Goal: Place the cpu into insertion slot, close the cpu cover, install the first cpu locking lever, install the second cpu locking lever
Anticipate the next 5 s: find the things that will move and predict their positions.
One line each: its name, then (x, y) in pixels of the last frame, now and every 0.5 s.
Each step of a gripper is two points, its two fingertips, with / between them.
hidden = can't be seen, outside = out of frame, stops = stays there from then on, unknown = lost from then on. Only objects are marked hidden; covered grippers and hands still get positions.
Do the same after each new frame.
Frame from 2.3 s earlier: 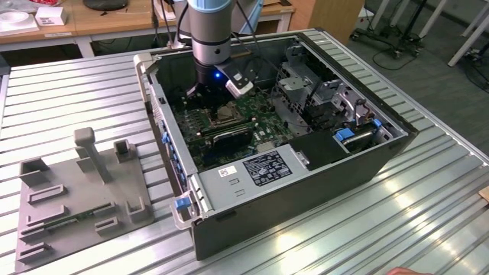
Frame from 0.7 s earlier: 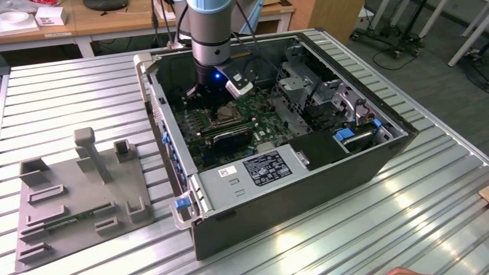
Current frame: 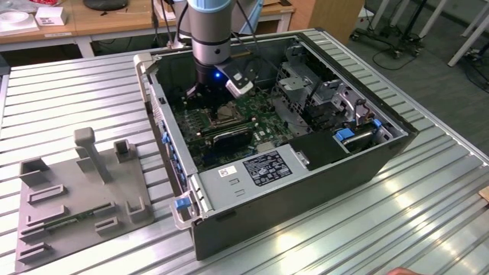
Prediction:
gripper: (215, 118)/(215, 118) (215, 116)/(215, 116) (215, 114)/(215, 114) (215, 112)/(215, 112) (215, 110)/(215, 110) (215, 110)/(215, 110) (217, 110)/(217, 110) (220, 109)/(220, 109) stops

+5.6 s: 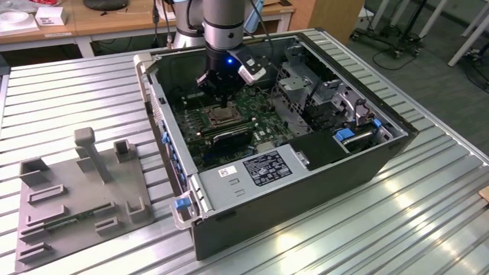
gripper: (224, 108)/(224, 108) (224, 108)/(224, 108) (224, 105)/(224, 105) (225, 102)/(225, 102) (225, 102)/(225, 102) (223, 102)/(223, 102) (217, 104)/(217, 104) (211, 106)/(211, 106) stops

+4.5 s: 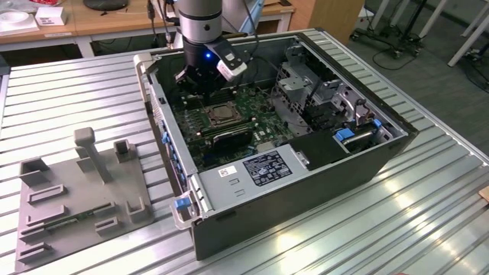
gripper: (208, 107)/(207, 107) (207, 105)/(207, 105) (207, 103)/(207, 103) (207, 103)/(207, 103) (204, 103)/(204, 103) (203, 102)/(203, 102) (201, 102)/(201, 102) (198, 102)/(198, 102) (197, 101)/(197, 101) stops

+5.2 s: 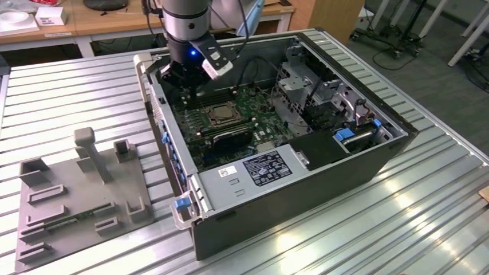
metal cpu locking lever: (199, 100) (199, 100) (199, 100) (199, 100) (199, 100) (199, 100) (199, 100) (200, 99) (203, 97) (207, 95) (212, 97)
gripper: (194, 99)/(194, 99) (193, 98)/(193, 98) (192, 98)/(192, 98) (192, 97)/(192, 97) (192, 97)/(192, 97) (191, 96)/(191, 96) (191, 96)/(191, 96) (194, 95)/(194, 95) (199, 94)/(199, 94) (204, 93)/(204, 93) (206, 92)/(206, 92)

